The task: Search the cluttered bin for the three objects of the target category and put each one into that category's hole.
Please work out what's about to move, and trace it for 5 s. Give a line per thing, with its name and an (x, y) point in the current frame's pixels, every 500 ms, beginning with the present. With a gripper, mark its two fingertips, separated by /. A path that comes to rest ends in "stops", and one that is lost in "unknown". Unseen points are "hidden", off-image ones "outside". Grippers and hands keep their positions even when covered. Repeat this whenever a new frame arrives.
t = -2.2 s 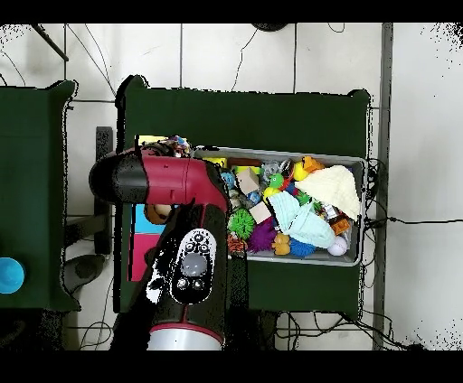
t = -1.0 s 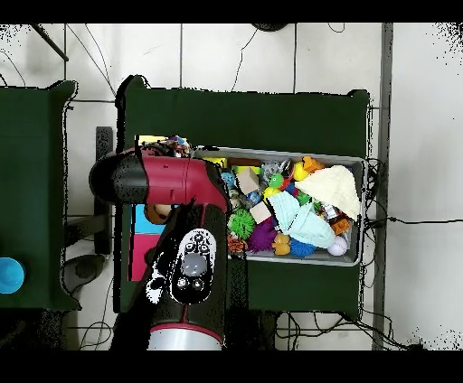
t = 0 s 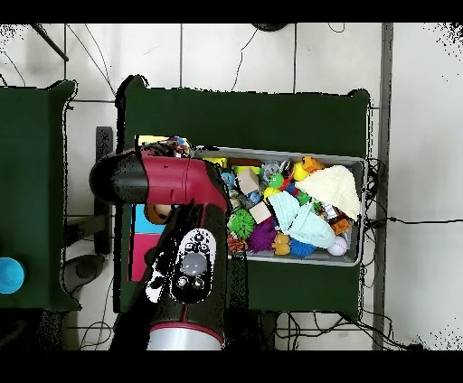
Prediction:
multicolored patterned cloth: (170, 152) (167, 155) (167, 156) (166, 158) (166, 160) (166, 160) (166, 160) stops
gripper: (173, 151)/(173, 151) (169, 154)/(169, 154) (170, 155)/(170, 155) (172, 160)/(172, 160) (172, 161)/(172, 161) (171, 161)/(171, 161) (171, 160)/(171, 160) (158, 161)/(173, 162) (156, 162)/(171, 162) (151, 159)/(167, 159) (148, 157)/(163, 157)

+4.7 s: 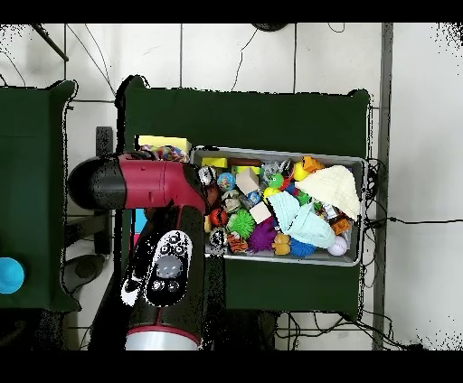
gripper: (149, 158)/(165, 158) (151, 156)/(160, 156) (158, 155)/(158, 155) (162, 150)/(162, 150) (164, 153)/(164, 153) (169, 158)/(169, 158) stops

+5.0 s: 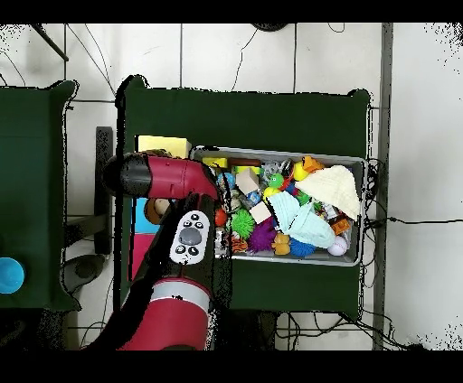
gripper: (171, 158)/(171, 158) (168, 167)/(168, 167) (167, 167)/(167, 167) (165, 164)/(165, 164) (161, 157)/(161, 157) (158, 138)/(158, 138) (159, 128)/(159, 128) (161, 131)/(161, 131) (160, 135)/(160, 135) (162, 149)/(162, 149) (169, 167)/(169, 167)

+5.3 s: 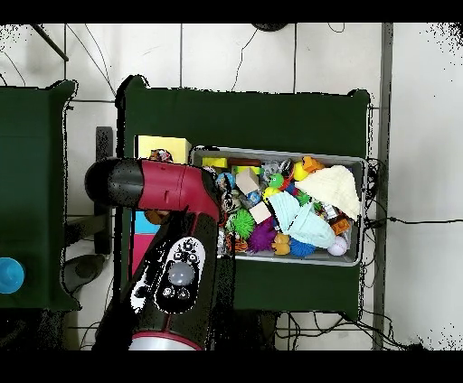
gripper: (170, 176)/(170, 176) (162, 178)/(162, 178) (150, 174)/(150, 174) (150, 172)/(150, 172) (156, 162)/(156, 162) (167, 151)/(167, 151) (166, 154)/(166, 154) (173, 160)/(173, 160) (174, 153)/(174, 153) (172, 154)/(172, 154) (170, 155)/(170, 155)

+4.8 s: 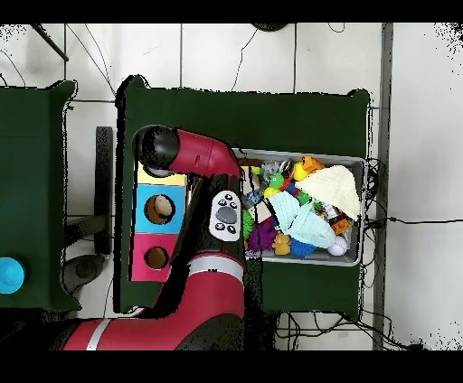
gripper: (171, 155)/(171, 155) (167, 152)/(167, 152) (161, 144)/(161, 144) (149, 122)/(149, 122) (143, 97)/(143, 97) (172, 73)/(172, 73) (205, 55)/(205, 55) (241, 56)/(241, 56) (287, 72)/(287, 72) (335, 89)/(335, 89) (346, 93)/(346, 93)

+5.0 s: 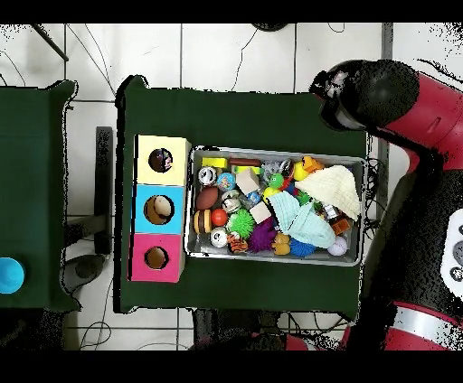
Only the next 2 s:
gripper: (347, 94)/(347, 94) (322, 99)/(322, 99) (306, 103)/(306, 103) (303, 112)/(303, 112) (302, 135)/(302, 135)

